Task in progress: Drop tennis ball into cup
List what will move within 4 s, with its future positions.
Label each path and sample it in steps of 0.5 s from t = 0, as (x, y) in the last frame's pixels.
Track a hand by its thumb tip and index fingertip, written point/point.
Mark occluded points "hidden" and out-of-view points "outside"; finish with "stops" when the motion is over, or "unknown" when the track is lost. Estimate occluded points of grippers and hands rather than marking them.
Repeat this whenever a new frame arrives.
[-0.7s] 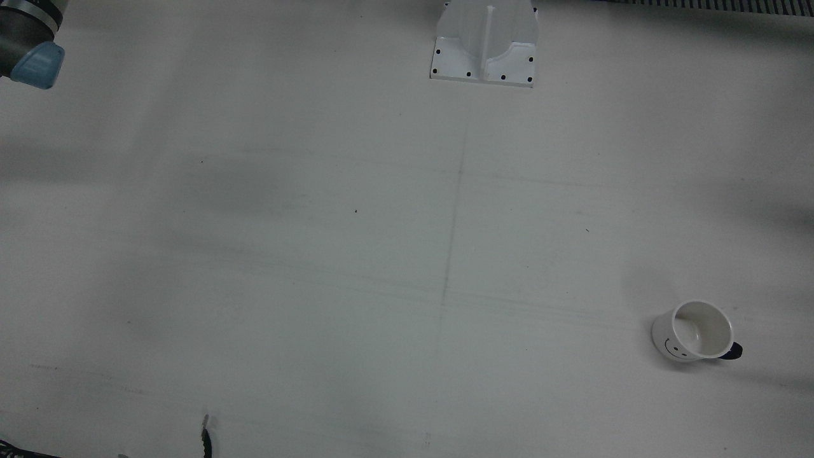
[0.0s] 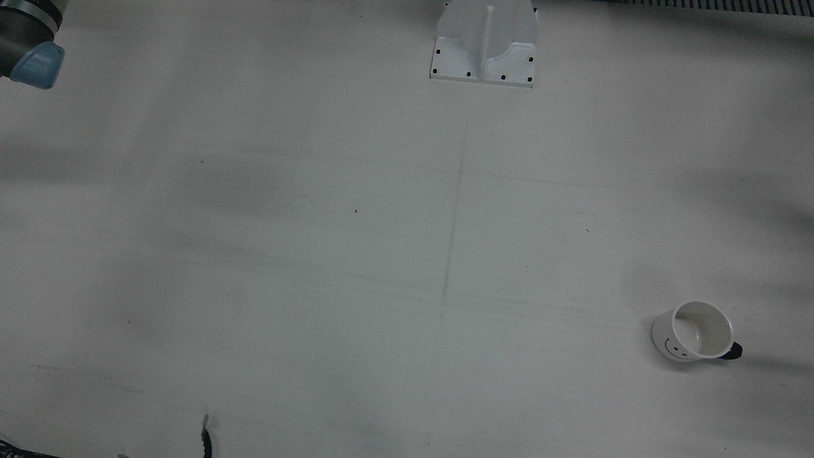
yellow tennis ball: hidden hidden hidden hidden (722, 316) (711, 317) (703, 320) (696, 326) (689, 331)
five-fingered robot hand: outside outside (761, 280)/(778, 368) (709, 285)/(718, 366) (673, 286)/(680, 368) (668, 281)/(677, 377) outside outside outside

